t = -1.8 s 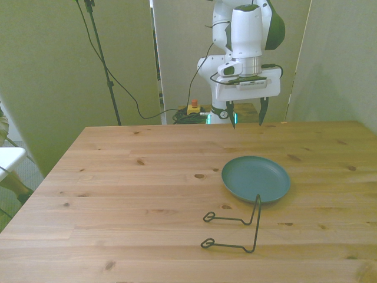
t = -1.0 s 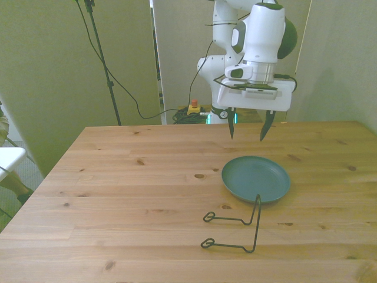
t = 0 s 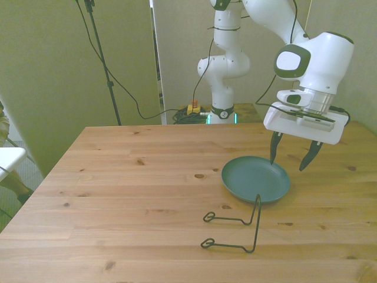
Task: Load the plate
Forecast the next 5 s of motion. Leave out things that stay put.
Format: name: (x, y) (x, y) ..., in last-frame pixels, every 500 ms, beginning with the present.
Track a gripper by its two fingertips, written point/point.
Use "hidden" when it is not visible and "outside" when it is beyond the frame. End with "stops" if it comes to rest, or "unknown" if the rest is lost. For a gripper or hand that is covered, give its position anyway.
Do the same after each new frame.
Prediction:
teal plate: (256, 180) (256, 180) (256, 180) (256, 180) (256, 180) (254, 179) (251, 174) (248, 156) (246, 135) (240, 121) (229, 120)
robot gripper: (272, 165)/(300, 171) (276, 171)/(304, 179) (276, 176)/(304, 185) (271, 175)/(298, 186) (272, 176)/(292, 185) (274, 178)/(286, 181) (276, 177)/(282, 178) (276, 153)/(280, 153) (273, 120)/(276, 118) (262, 97)/(265, 94) (251, 94)/(254, 91)

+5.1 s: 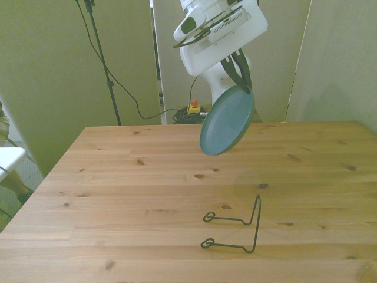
teal plate: (227, 120) (227, 119) (232, 137) (242, 154) (246, 162) (246, 178) (244, 193) (245, 204) (246, 209) (248, 213) (254, 214)
robot gripper: (249, 94)/(252, 91) (242, 85)/(244, 82) (245, 99)/(247, 95) (253, 114)/(256, 111) (252, 120)/(257, 117) (249, 135)/(255, 132) (247, 149)/(254, 147) (246, 161)/(254, 158) (247, 166)/(255, 164) (250, 170)/(258, 168) (256, 171)/(263, 168)

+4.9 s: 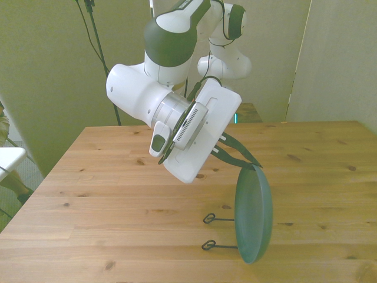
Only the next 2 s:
teal plate: (254, 213) (257, 214) (252, 215) (247, 215) (243, 216)

